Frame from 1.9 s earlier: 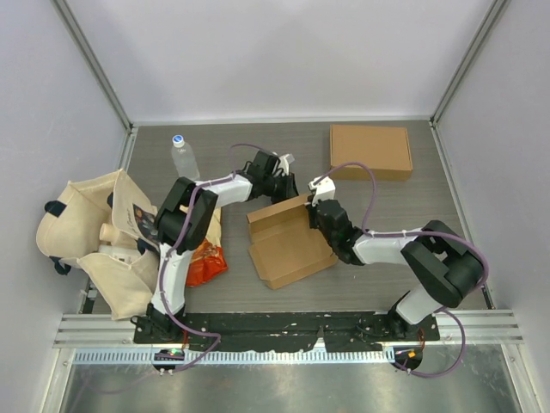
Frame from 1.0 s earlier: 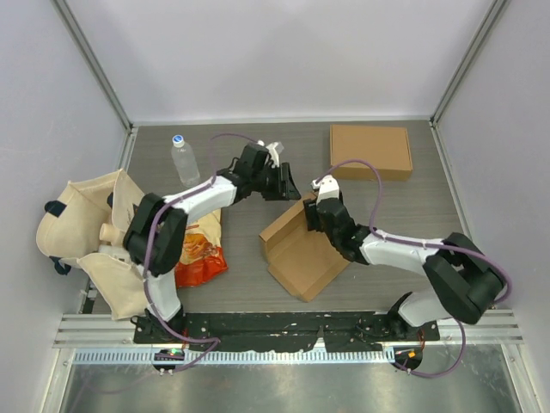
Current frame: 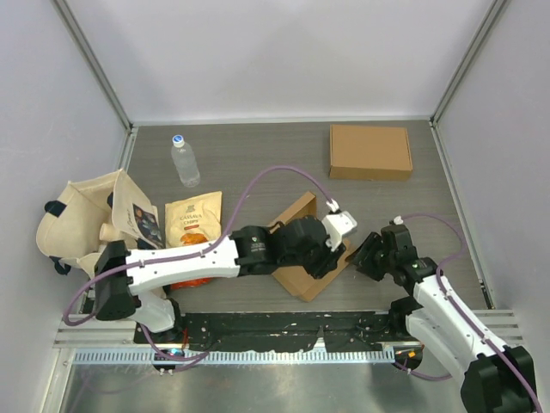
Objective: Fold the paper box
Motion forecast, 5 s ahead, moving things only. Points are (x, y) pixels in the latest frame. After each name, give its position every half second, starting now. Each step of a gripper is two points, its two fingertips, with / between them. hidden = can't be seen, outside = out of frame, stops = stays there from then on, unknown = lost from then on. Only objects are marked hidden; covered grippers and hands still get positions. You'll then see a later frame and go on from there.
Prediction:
brown folding cardboard box: (307, 247) (303, 241) (298, 235) (291, 231) (282, 229) (272, 226) (271, 225) (297, 203) (299, 201) (292, 207) (292, 210)
robot's left gripper: (329, 254)/(336, 264) (325, 255)/(339, 272) (324, 253)/(337, 267) (323, 244)/(324, 245) (304, 211)/(304, 211) (276, 180)/(277, 180) (275, 185)/(275, 185) (242, 202)/(271, 193) (236, 169)/(257, 162) (247, 168)/(264, 172) (254, 180)/(264, 185)
robot's right gripper: (347, 259)/(358, 268) (342, 255)/(343, 256) (339, 237)/(339, 238) (337, 231)/(338, 233) (344, 209)/(360, 219) (303, 239)/(322, 230) (301, 216)/(309, 213) (336, 203)/(337, 203) (329, 189)/(330, 188) (327, 191)/(327, 191) (326, 193)/(327, 192)

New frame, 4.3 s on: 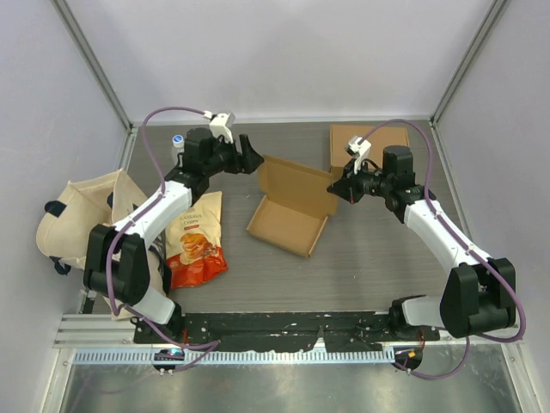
brown folding cardboard box: (292, 206) (292, 209) (292, 212) (292, 208) (291, 204) (288, 203) (291, 213) (294, 222) (296, 227) (296, 232) (296, 234)
robot's left gripper: (245, 156)/(263, 159) (251, 177)/(263, 181) (261, 185)/(262, 185) (261, 184)/(261, 184) (255, 180)/(255, 180) (254, 185)/(254, 185) (257, 197)/(258, 197) (260, 204)/(261, 204) (262, 218)/(263, 218) (262, 222)/(262, 222) (262, 223)/(262, 223)
robot's right gripper: (329, 188)/(330, 188) (326, 193)/(327, 193) (327, 192)/(328, 191) (331, 190)/(336, 186) (325, 184)/(326, 184) (323, 183)/(323, 183) (327, 198)/(328, 199) (328, 206)/(329, 206) (330, 216)/(338, 217) (326, 232)/(349, 232) (302, 214)/(315, 231)

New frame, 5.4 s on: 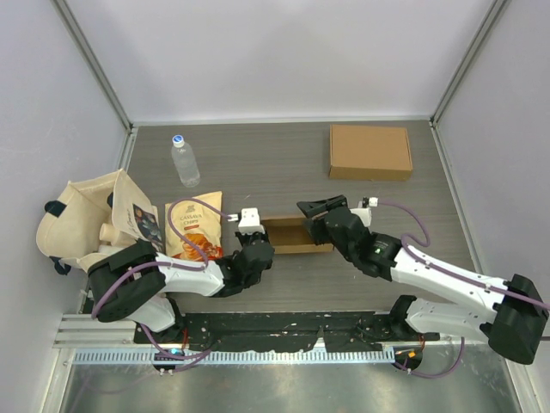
brown folding cardboard box: (297, 235) (297, 227) (297, 224) (299, 226) (299, 228) (298, 230) (298, 230) (298, 230) (297, 231) stops
robot's left gripper: (263, 225)/(264, 225) (262, 226)/(267, 226) (256, 234)/(267, 236) (285, 231)/(291, 231) (282, 238)/(292, 239) (274, 234)/(288, 236) (247, 236)/(266, 232) (258, 249)/(271, 245) (251, 245)/(272, 239) (242, 242)/(263, 235) (250, 245)/(269, 239)
robot's right gripper: (300, 203)/(304, 220) (301, 213)/(301, 214) (305, 226)/(305, 229) (306, 234)/(316, 244) (322, 216)/(330, 221) (329, 236)/(332, 238) (329, 210)/(336, 213) (326, 222)/(334, 224) (327, 227)/(332, 229) (327, 224)/(334, 227) (324, 224)/(332, 228)

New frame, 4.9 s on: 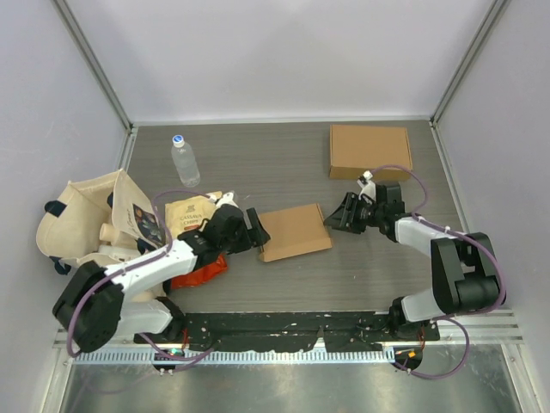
brown folding cardboard box: (294, 232) (294, 233) (292, 226) (292, 221) (293, 218) (291, 221) (288, 229) (289, 234) stops
robot's left gripper: (247, 243)/(268, 236) (260, 243)/(266, 241) (251, 243)/(270, 237) (246, 230)/(267, 219) (271, 222)/(279, 216) (267, 223)/(273, 217) (262, 231)/(266, 222) (262, 240)/(264, 229) (263, 241)/(266, 230) (263, 238)/(265, 228) (256, 236)/(262, 216)
robot's right gripper: (325, 223)/(333, 226) (322, 227)/(330, 230) (324, 230)/(325, 231) (326, 231)/(327, 232) (326, 229)/(328, 231) (292, 216)/(314, 206) (274, 262)/(289, 237) (285, 245)/(295, 231) (284, 251)/(297, 230) (287, 245)/(299, 226) (296, 246)/(302, 236)

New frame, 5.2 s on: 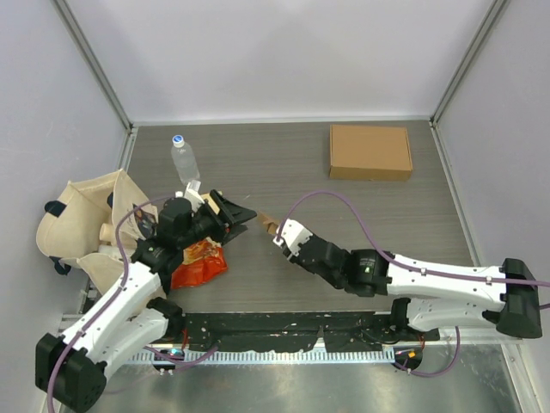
brown folding cardboard box: (292, 238) (305, 240) (307, 246) stops
robot's left gripper: (245, 225)/(254, 212) (251, 218)/(263, 220) (263, 206)/(275, 211) (268, 212)/(276, 217) (274, 218)/(277, 220) (276, 218)/(277, 218) (271, 220)/(271, 221) (269, 221)/(269, 221) stops
robot's right gripper: (299, 247)/(305, 238) (303, 247)/(309, 238) (304, 251)/(310, 242) (305, 251)/(310, 243) (305, 251)/(310, 243) (305, 250)/(311, 242) (302, 249)/(307, 240) (300, 248)/(306, 240) (295, 240)/(316, 226) (338, 242)/(349, 240) (343, 245)/(348, 244)

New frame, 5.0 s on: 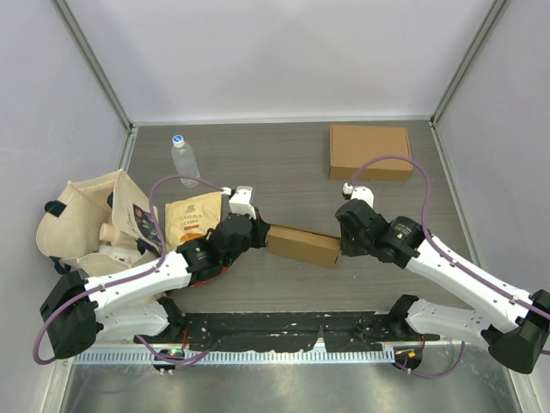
robot's left gripper: (268, 225)/(268, 225) (268, 225)/(268, 225) (267, 225)/(268, 225) (269, 226)/(269, 226) (271, 225)/(271, 226) (271, 226)/(272, 226) (270, 227)/(271, 227) (259, 238)/(276, 240) (250, 229)/(271, 221) (267, 236)/(275, 231) (262, 239)/(275, 231)
robot's right gripper: (343, 245)/(348, 244) (342, 242)/(342, 242) (339, 239)/(340, 239) (342, 243)/(343, 243) (342, 246)/(346, 246) (335, 219)/(358, 237) (332, 231)/(339, 252) (330, 233)/(332, 246) (330, 233)/(331, 244) (329, 232)/(331, 243) (332, 229)/(342, 244)

